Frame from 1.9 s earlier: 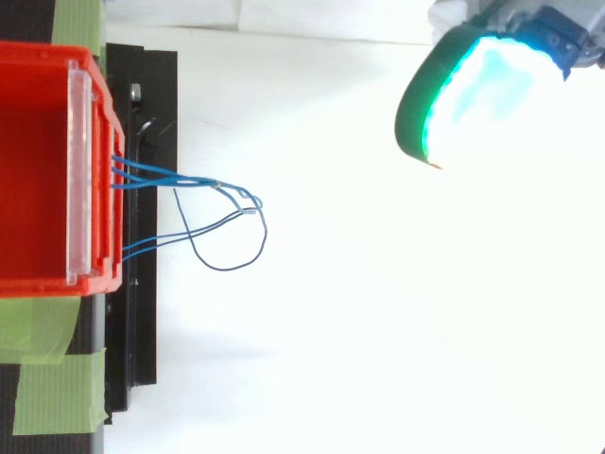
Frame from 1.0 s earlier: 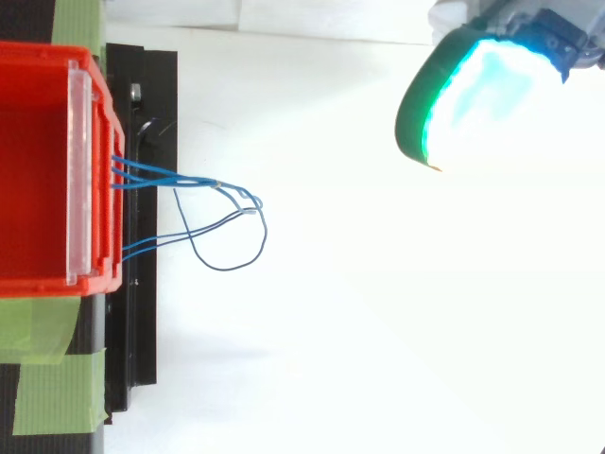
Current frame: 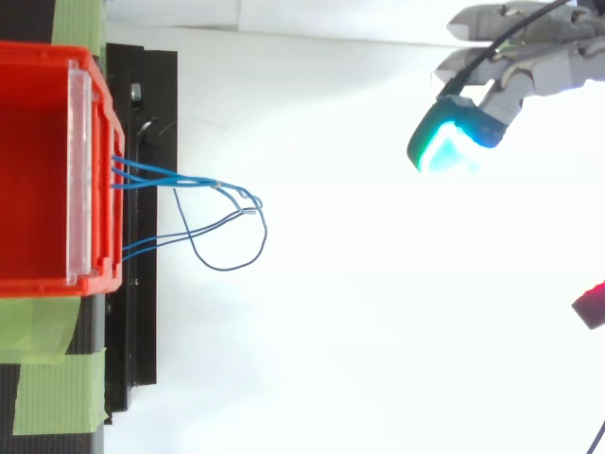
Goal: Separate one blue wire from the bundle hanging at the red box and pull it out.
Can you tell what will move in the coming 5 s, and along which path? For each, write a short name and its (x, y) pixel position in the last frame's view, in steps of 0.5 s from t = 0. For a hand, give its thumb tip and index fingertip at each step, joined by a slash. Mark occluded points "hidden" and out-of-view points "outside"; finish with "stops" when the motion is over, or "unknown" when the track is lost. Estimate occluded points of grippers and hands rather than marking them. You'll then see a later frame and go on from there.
five-fingered robot hand: (568, 284)/(430, 180) (508, 263)/(401, 161) (426, 258)/(348, 160) (366, 259)/(301, 161) (329, 258)/(268, 154) (288, 259)/(232, 151) (242, 266)/(190, 160) (235, 261)/(190, 160) (227, 274)/(180, 176) (223, 280)/(176, 186) (227, 274)/(181, 188)

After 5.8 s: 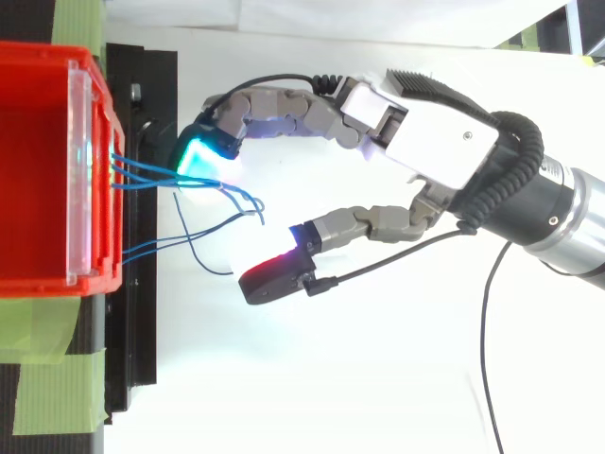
blue wire bundle: (201, 206) (202, 205) (201, 208) (200, 207) (201, 205) (201, 206) (198, 218) (202, 240) (205, 250) (219, 267) (250, 277)
five-fingered robot hand: (234, 266)/(189, 192) (224, 258)/(187, 189) (217, 252)/(186, 191) (214, 243)/(186, 190) (210, 231)/(185, 186) (208, 210)/(186, 187) (203, 230)/(182, 206) (213, 248)/(191, 234) (219, 257)/(196, 248) (224, 263)/(197, 266) (228, 262)/(201, 270)

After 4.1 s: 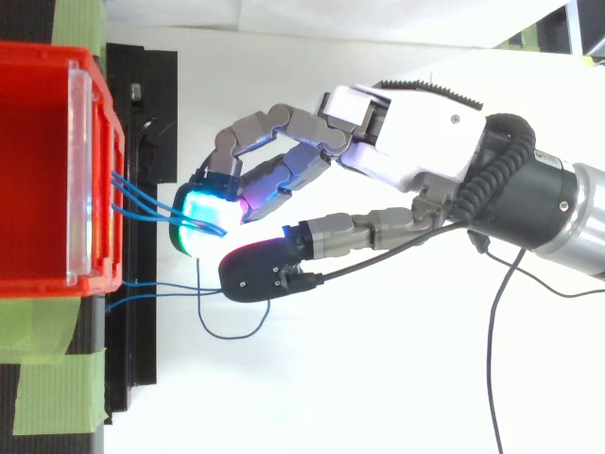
blue wire bundle: (205, 252) (222, 270) (257, 279) (272, 275) (262, 266) (237, 258) (216, 256) (216, 259) (233, 258) (246, 251) (252, 248)
five-fingered robot hand: (220, 258)/(197, 250) (225, 265)/(198, 270) stops

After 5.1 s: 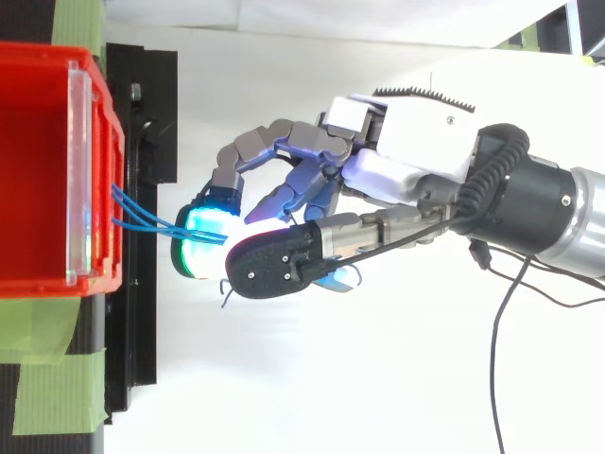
blue wire bundle: (252, 248) (253, 247) (262, 240) (281, 223) (289, 201) (294, 177) (292, 170) (290, 170) (290, 170) (291, 175) (292, 180)
five-fingered robot hand: (226, 253)/(200, 270) (226, 253)/(200, 270) (242, 243)/(214, 262) (274, 230)/(246, 247) (283, 198)/(260, 216) (288, 169)/(268, 183) (285, 161)/(264, 167) (281, 169)/(254, 159) (281, 166)/(255, 157) (284, 166)/(257, 162) (286, 166)/(260, 167)

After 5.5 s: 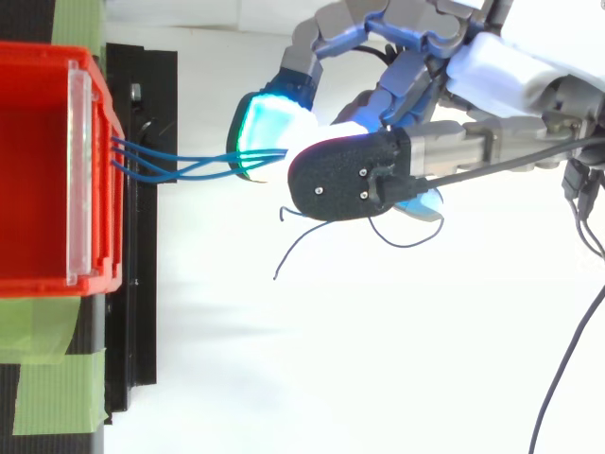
five-fingered robot hand: (289, 166)/(262, 172) (292, 171)/(264, 174) (295, 176)/(265, 175) (297, 178)/(267, 176) (295, 171)/(268, 176) (293, 163)/(270, 177) (294, 162)/(271, 177) (296, 167)/(272, 177) (302, 179)/(273, 178) (301, 166)/(274, 178) (297, 160)/(275, 179)

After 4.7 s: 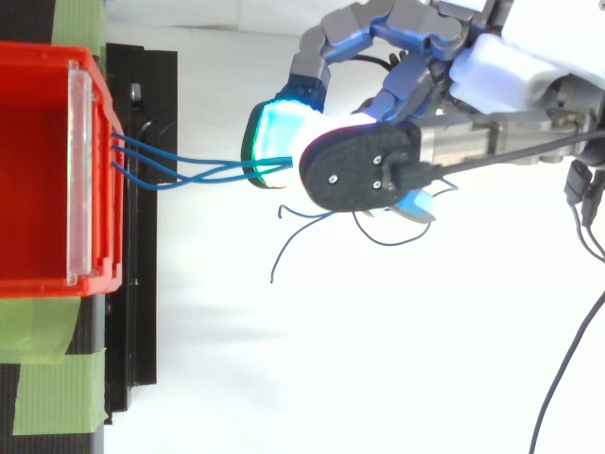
blue wire bundle: (295, 187) (292, 186) (290, 189) (291, 190) (291, 191) (292, 192) (290, 192) (288, 195) (287, 198) stops
five-fingered robot hand: (300, 157)/(275, 179) (295, 163)/(275, 179) (293, 171)/(277, 180) (298, 173)/(278, 180) (303, 175)/(279, 181) (303, 174)/(279, 181) (302, 187)/(280, 179) (302, 193)/(280, 179) (301, 190)/(278, 180) (299, 188)/(277, 181) (301, 182)/(275, 186)

